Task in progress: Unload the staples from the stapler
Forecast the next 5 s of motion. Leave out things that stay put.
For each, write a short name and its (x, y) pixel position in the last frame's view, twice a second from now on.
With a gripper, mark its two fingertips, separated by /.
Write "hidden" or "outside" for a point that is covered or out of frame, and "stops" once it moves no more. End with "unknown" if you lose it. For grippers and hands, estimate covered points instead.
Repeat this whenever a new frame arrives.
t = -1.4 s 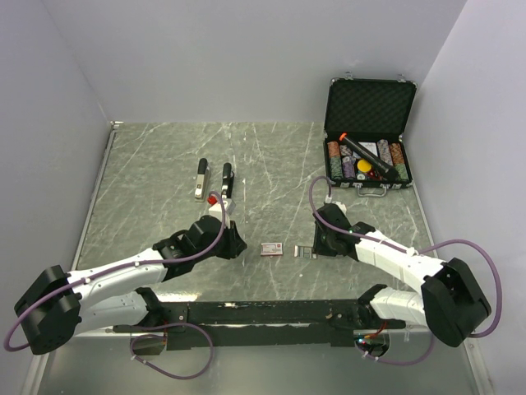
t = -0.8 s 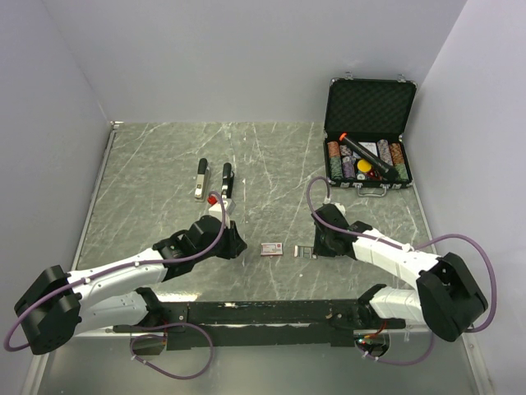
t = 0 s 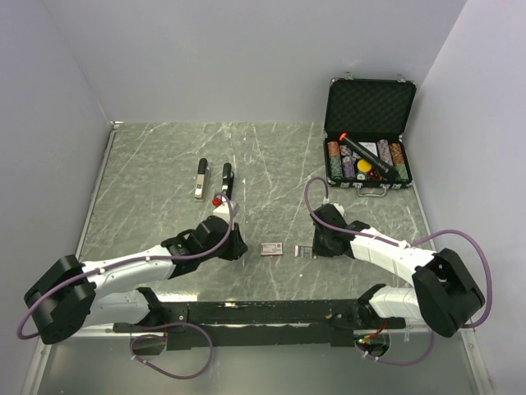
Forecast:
small tray of staples: (305, 252) (302, 250) (299, 249) (297, 248) (294, 248) (292, 248) (290, 249) (287, 251) (281, 252) stops
robot's left gripper: (243, 247)/(246, 248) (245, 253)/(247, 253) (249, 255)/(249, 255) (255, 252)/(255, 252) (257, 251)/(257, 251) (258, 252)/(258, 252) (259, 251)/(259, 251) (260, 252)/(260, 252) (263, 254)/(263, 254) stops
robot's right gripper: (316, 252)/(316, 252) (313, 248)/(313, 248) (309, 249)/(309, 249) (306, 247)/(306, 247) (304, 247)/(304, 247) (302, 247)/(302, 247) (299, 248)/(299, 248) (296, 249)/(296, 249) (290, 251)/(290, 251) (287, 252)/(287, 252) (288, 250)/(291, 249)

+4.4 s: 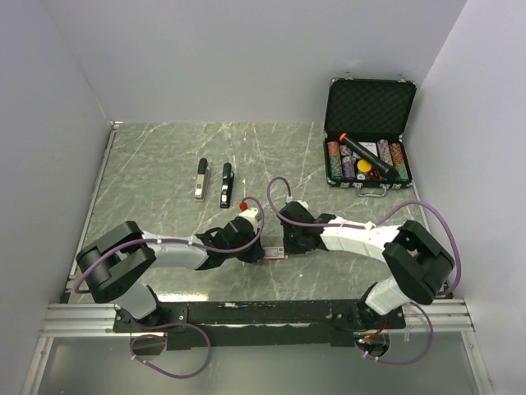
robot's left gripper: (264, 255)/(264, 255) (264, 256)/(264, 256) (265, 257)/(265, 257) (266, 256)/(266, 256) (266, 256)/(266, 256) (266, 256)/(266, 256) (266, 256)/(266, 256) (255, 252)/(260, 253) (242, 230)/(257, 234) (222, 219)/(248, 225) (209, 206)/(238, 211)
robot's right gripper: (286, 252)/(286, 252) (288, 250)/(290, 250) (292, 249)/(292, 249) (293, 249)/(293, 249) (290, 251)/(290, 251) (288, 252)/(288, 252) (291, 253)/(291, 253) (296, 249)/(301, 249) (293, 231)/(315, 230) (293, 226)/(321, 224) (297, 211)/(325, 209)

